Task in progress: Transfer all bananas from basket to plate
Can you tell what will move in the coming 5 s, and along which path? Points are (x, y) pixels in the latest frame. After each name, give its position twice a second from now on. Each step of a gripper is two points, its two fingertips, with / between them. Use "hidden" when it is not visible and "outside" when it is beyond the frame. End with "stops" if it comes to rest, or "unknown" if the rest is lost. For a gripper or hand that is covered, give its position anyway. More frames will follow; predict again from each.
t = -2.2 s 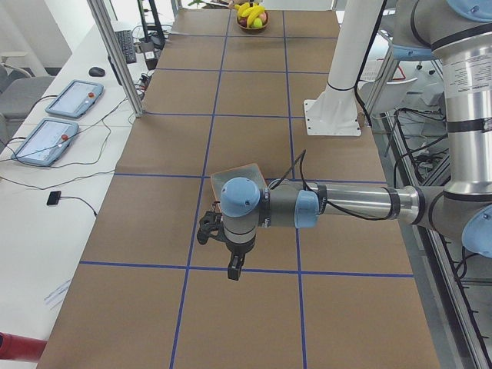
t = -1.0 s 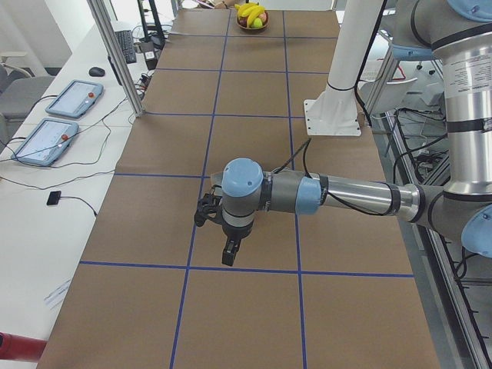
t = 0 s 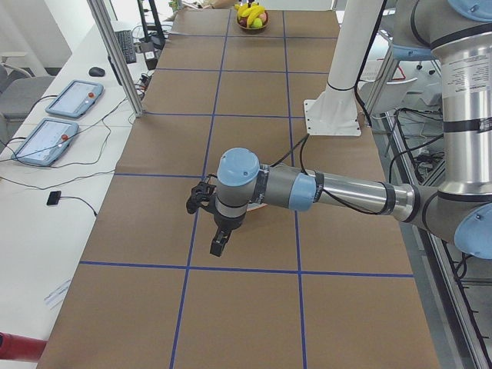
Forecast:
yellow banana: (254, 14) (254, 14) (253, 14) (251, 14) (248, 14) (241, 11) (227, 6) (217, 7) (216, 19) (218, 34) (224, 53)
robot's left gripper: (218, 253)/(230, 227) (218, 253)/(230, 227) (218, 253)/(231, 228) (219, 253)/(231, 228) (219, 254)/(232, 229) (220, 254)/(232, 229) (219, 254)/(232, 229) (215, 249)/(228, 224) (203, 232)/(214, 207) (195, 197)/(208, 173) (200, 155)/(210, 130)
robot's right gripper: (249, 7)/(240, 1) (254, 11)/(244, 7) (257, 14)/(248, 10) (258, 15)/(250, 12) (255, 15)/(251, 13) (249, 8)/(245, 6) outside (218, 2)/outside (213, 18)/(212, 15) (215, 34)/(216, 33) (221, 50)/(223, 51)

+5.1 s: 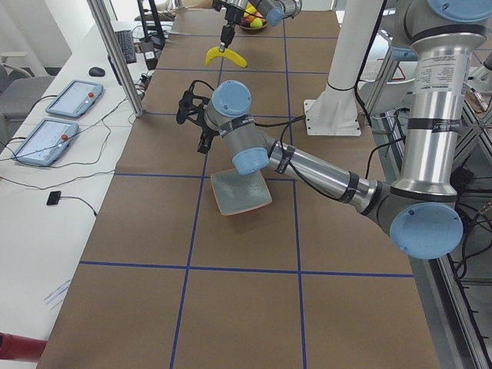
yellow banana: (225, 55) (228, 58) (231, 60) (234, 61) (237, 62) (239, 62) (240, 62) (241, 62) (241, 83) (240, 117) (241, 147)
robot's left gripper: (201, 148)/(209, 123) (206, 115)/(212, 92) (223, 91)/(229, 69) (235, 80)/(243, 59) (244, 78)/(253, 58) (250, 76)/(259, 57) (255, 70)/(259, 61) (256, 68)/(260, 60) (255, 80)/(259, 73) (257, 119)/(259, 110) (260, 151)/(261, 143)
robot's right gripper: (222, 52)/(224, 52) (225, 56)/(227, 56) (226, 55)/(228, 56) (232, 58)/(233, 59) (236, 58)/(237, 59) (237, 58)/(238, 60) (239, 58)/(239, 60) (239, 57)/(240, 60) (237, 52)/(238, 57) (226, 52)/(227, 52) (223, 42)/(223, 37)

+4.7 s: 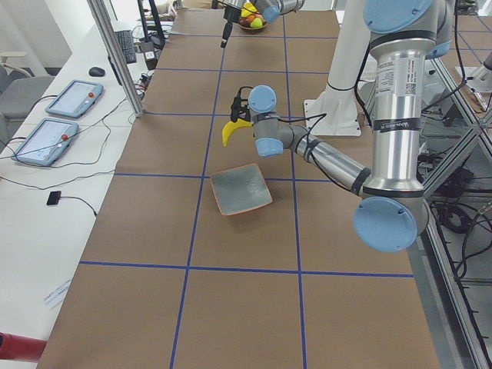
yellow banana: (240, 128) (242, 156) (240, 169) (239, 181) (238, 188) stops
robot's left gripper: (258, 130)/(260, 122) (260, 159)/(261, 151) (259, 177)/(260, 169) (254, 189)/(255, 178) (246, 187)/(250, 167) (242, 176)/(245, 155) (240, 173)/(244, 152) stops
robot's right gripper: (224, 48)/(225, 46) (223, 38)/(222, 33) (228, 22)/(224, 15) (232, 11)/(227, 5) (236, 4)/outside (244, 2)/outside (254, 4)/outside (255, 6)/(250, 1) (256, 7)/(251, 2) (256, 9)/(252, 5) (255, 11)/(252, 7)

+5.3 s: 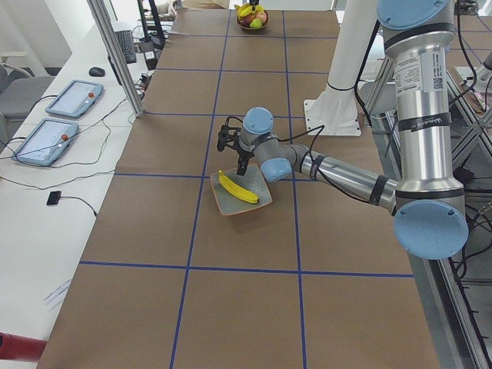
yellow banana: (250, 10) hidden hidden hidden hidden (213, 38) (220, 45) (228, 52) (233, 56) (235, 58) (235, 70)
robot's left gripper: (239, 171)/(244, 150) (239, 172)/(244, 151) (239, 173)/(244, 152) (237, 168)/(242, 148) (226, 137)/(229, 115) (223, 95)/(227, 74) (230, 78)/(235, 57) (239, 73)/(246, 52) (249, 71)/(256, 51) (253, 68)/(261, 50) (256, 63)/(260, 54)
robot's right gripper: (253, 10)/(251, 7) (247, 2)/outside outside outside (211, 18)/(211, 16) (214, 38)/(215, 38) (226, 52)/(228, 53) (237, 55)/(238, 57) (240, 55)/(241, 57) stops

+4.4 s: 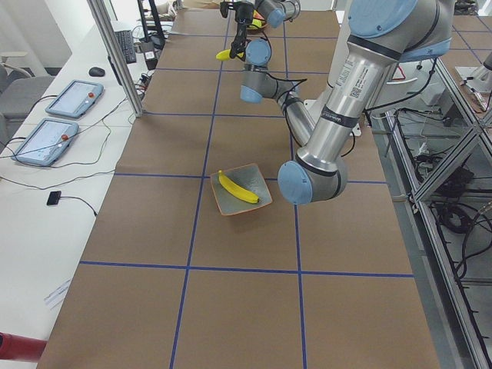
yellow banana: (234, 55) (235, 67) (236, 80) (237, 93) (238, 119) (240, 147) (241, 166) (240, 178) (240, 183) stops
robot's left gripper: (252, 69)/(260, 50) (256, 63)/(260, 54) (256, 67)/(259, 59) (254, 89)/(256, 81) (254, 120)/(257, 112) (256, 155)/(262, 149) (252, 174)/(259, 169) (246, 183)/(257, 176) (237, 186)/(254, 175) (226, 182)/(241, 166) (225, 177)/(237, 159)
robot's right gripper: (241, 54)/(242, 56) (241, 54)/(242, 56) (237, 43)/(238, 49) (224, 37)/(226, 41) (218, 34)/(220, 32) (218, 27)/(218, 23) (217, 23)/(217, 19) (216, 22)/(217, 18) (216, 20)/(217, 16) (223, 11)/(221, 5) (233, 4)/outside

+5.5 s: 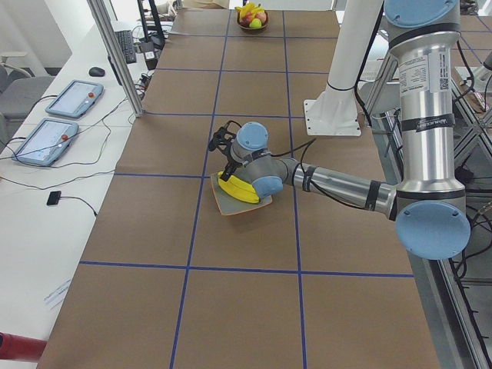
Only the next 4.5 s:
yellow banana: (246, 9) (246, 9) (245, 10) (244, 11) (239, 9) (230, 3) (216, 0) (212, 3) (215, 17) (218, 30)
robot's left gripper: (225, 176)/(237, 157) (225, 173)/(237, 154) (225, 171)/(237, 152) (226, 171)/(238, 153) (226, 172)/(238, 153) (226, 173)/(238, 154) (226, 174)/(238, 154) (226, 171)/(236, 151) (220, 152)/(229, 131) (216, 115)/(223, 93)
robot's right gripper: (243, 5)/outside (251, 5)/outside (252, 9)/(243, 3) (249, 11)/(243, 6) (245, 10)/(241, 7) (235, 3)/outside outside (211, 1)/outside (212, 14)/(212, 12) (215, 29)/(216, 29)

